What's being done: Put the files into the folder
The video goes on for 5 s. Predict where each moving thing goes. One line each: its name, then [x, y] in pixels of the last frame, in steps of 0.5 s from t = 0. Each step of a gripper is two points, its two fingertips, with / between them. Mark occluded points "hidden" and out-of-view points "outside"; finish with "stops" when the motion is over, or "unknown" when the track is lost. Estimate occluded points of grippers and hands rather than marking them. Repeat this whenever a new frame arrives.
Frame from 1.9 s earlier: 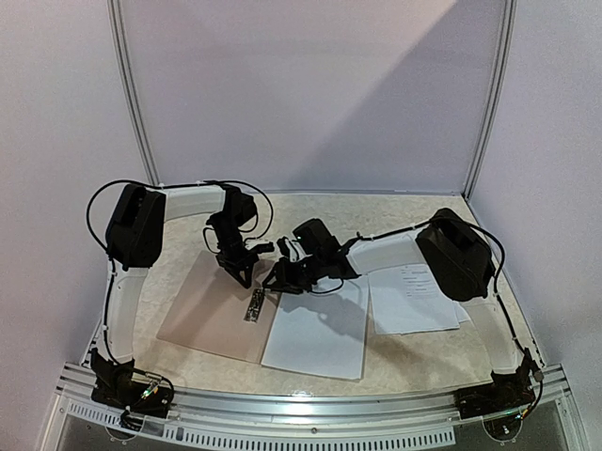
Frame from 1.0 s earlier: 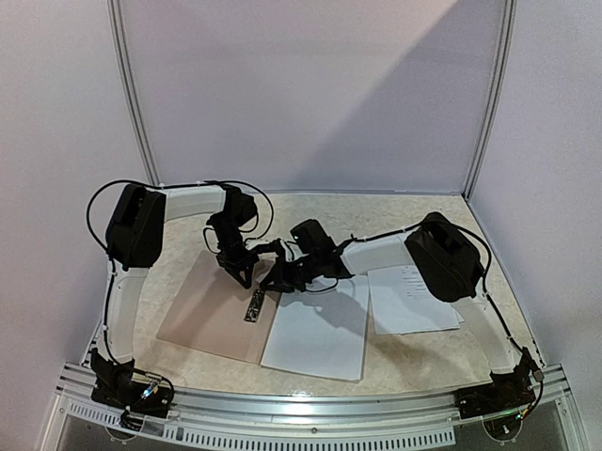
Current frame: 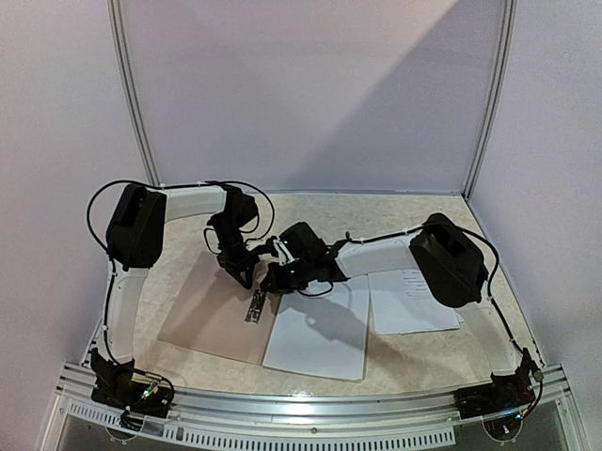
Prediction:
robot's left gripper: [248, 291]/[248, 291] [248, 291]/[248, 291] [249, 293]/[249, 293] [251, 294]/[251, 295] [254, 296]/[255, 296] [254, 298]/[255, 298] [253, 296]/[254, 296] [260, 282]/[266, 282] [263, 292]/[266, 292] [266, 294]/[267, 294] [267, 294]/[268, 294]
robot's right gripper: [264, 289]/[265, 289] [266, 291]/[267, 291] [265, 290]/[267, 290] [267, 290]/[268, 290] [267, 292]/[268, 292] [267, 289]/[267, 289] [269, 283]/[273, 282] [280, 276]/[285, 277] [294, 294]/[297, 295] stops

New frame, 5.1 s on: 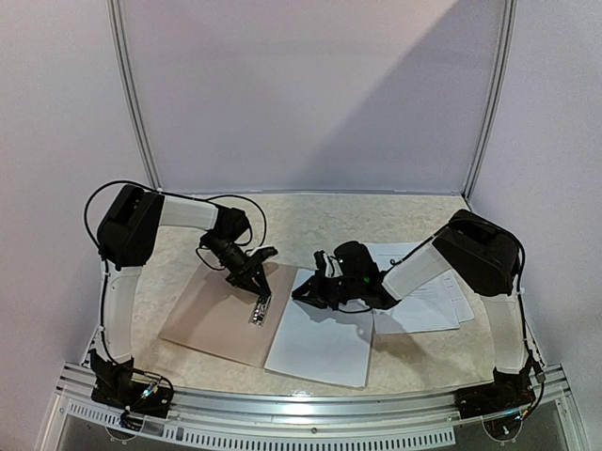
robot's right gripper: [293, 296]/[295, 297] [293, 296]/[294, 297] [292, 296]/[293, 297] [292, 296]/[293, 297] [292, 296]/[293, 297] [292, 296]/[293, 297] [291, 296]/[292, 297] [283, 299]/[287, 300] [266, 321]/[269, 322] [264, 317]/[265, 317] [265, 315]/[265, 316]

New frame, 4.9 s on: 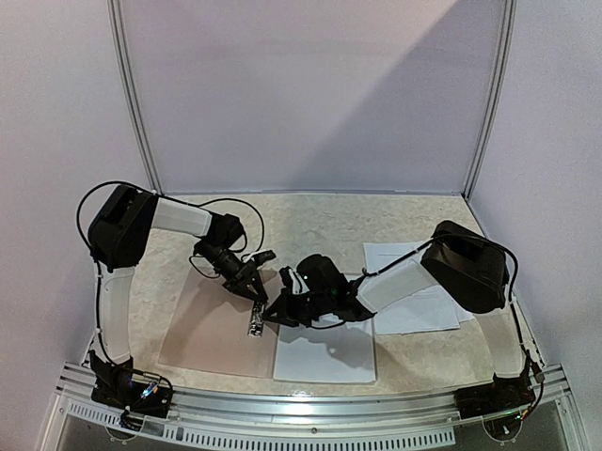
robot's left gripper: [264, 301]/[266, 300] [261, 303]/[262, 302] [259, 302]/[260, 302] [256, 305]/[257, 304] [256, 305]/[257, 305] [255, 307]/[257, 307] [254, 307]/[256, 307] [254, 307]/[255, 307] [253, 306]/[255, 307] [253, 305]/[255, 305] [250, 299]/[252, 299]
robot's right gripper: [265, 316]/[265, 316] [265, 314]/[265, 314] [263, 313]/[265, 313] [268, 296]/[271, 298] [281, 301]/[287, 303] [283, 298]/[290, 301] [284, 297]/[291, 299] [289, 298]/[299, 299] [288, 299]/[299, 299] stops

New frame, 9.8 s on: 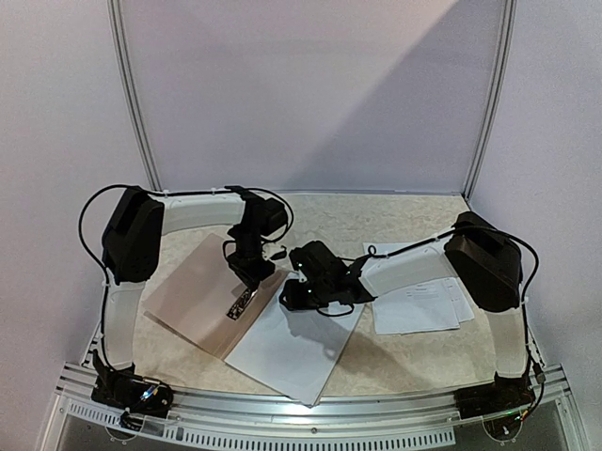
robot's left gripper: [253, 289]/[254, 290] [254, 289]/[254, 289] [253, 291]/[253, 291] [251, 291]/[251, 291] [250, 289]/[251, 289] [248, 287]/[248, 287] [245, 284]/[245, 285] [242, 281]/[243, 281] [227, 266]/[229, 267] [171, 288]/[173, 290] [144, 307]/[147, 309]
robot's right gripper: [282, 300]/[293, 300] [282, 301]/[293, 301] [282, 301]/[293, 301] [282, 301]/[293, 301] [282, 301]/[292, 301] [279, 301]/[289, 301] [279, 301]/[289, 301] [279, 301]/[289, 301] [278, 302]/[288, 301] [260, 272]/[263, 272] [248, 275]/[248, 275]

